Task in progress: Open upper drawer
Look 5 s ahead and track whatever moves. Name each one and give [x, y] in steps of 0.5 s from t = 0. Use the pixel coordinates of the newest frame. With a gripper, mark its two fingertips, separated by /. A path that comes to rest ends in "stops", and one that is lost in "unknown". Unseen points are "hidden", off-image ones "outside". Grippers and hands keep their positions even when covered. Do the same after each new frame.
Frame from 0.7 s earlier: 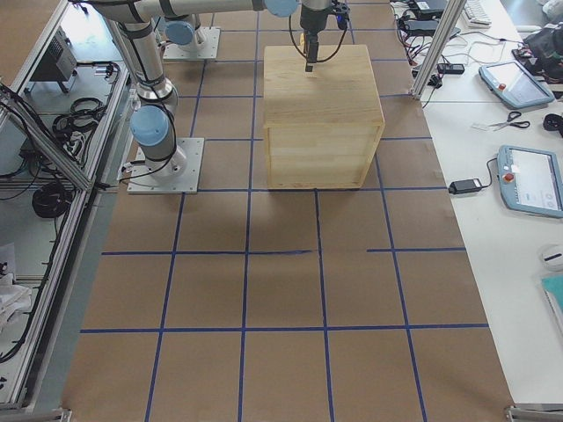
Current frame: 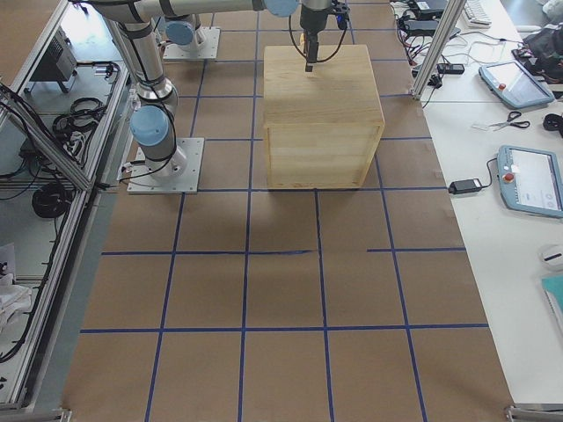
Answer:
right gripper: [311, 20]/[311, 15] [311, 23]/[311, 18] [311, 26]/[311, 21] [311, 29]/[311, 24] [312, 38]/[312, 33] [313, 47]/[313, 42] [313, 51]/[313, 46] [313, 51]/[313, 47] [313, 50]/[313, 47] [313, 47]/[313, 45] [313, 42]/[313, 40]

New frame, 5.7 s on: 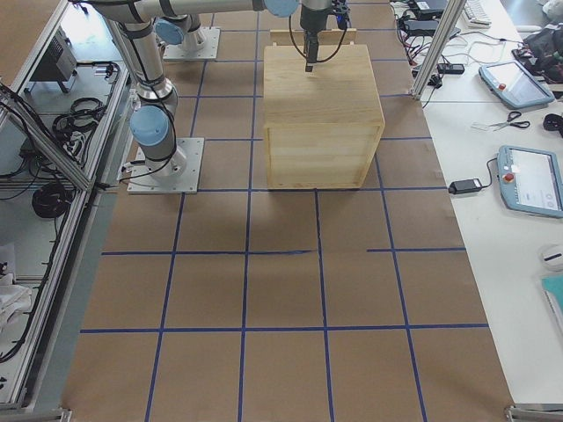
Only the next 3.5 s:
upper wooden drawer: [316, 62] [314, 53] [313, 48] [313, 44] stops
right gripper: [312, 35]/[312, 33] [311, 28]/[311, 25] [311, 24]/[311, 22] [311, 21]/[311, 18] stops

